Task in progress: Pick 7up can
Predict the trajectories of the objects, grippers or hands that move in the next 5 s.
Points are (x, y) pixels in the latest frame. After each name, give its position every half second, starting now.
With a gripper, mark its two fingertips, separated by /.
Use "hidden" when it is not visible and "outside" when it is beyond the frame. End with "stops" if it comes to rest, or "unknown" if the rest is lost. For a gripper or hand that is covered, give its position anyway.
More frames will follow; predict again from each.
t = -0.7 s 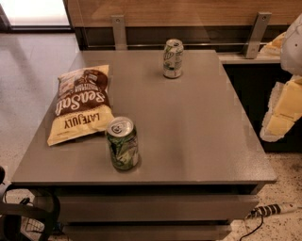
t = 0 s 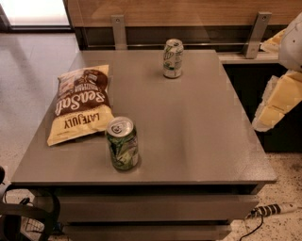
robot gripper with yellow fingers: (258, 126)/(262, 46) (240, 105)/(262, 38) (223, 84)/(262, 30) (209, 64)/(260, 22) (207, 58)/(256, 18) (195, 46)/(246, 15) (183, 39)/(233, 15) (170, 47)/(215, 25) (159, 53)/(201, 33) (151, 59)/(192, 41) (151, 61)/(184, 49)

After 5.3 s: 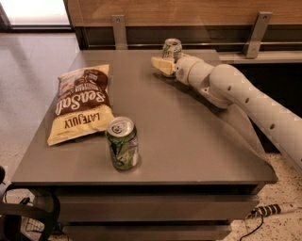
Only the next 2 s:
white and green 7up can: (171, 58) (170, 58) (168, 58) (169, 51) (174, 38)
robot gripper with yellow fingers: (153, 61)/(178, 53) (154, 61)/(174, 53) (154, 60)/(171, 53) (154, 54)/(172, 46) (157, 42)/(176, 33)

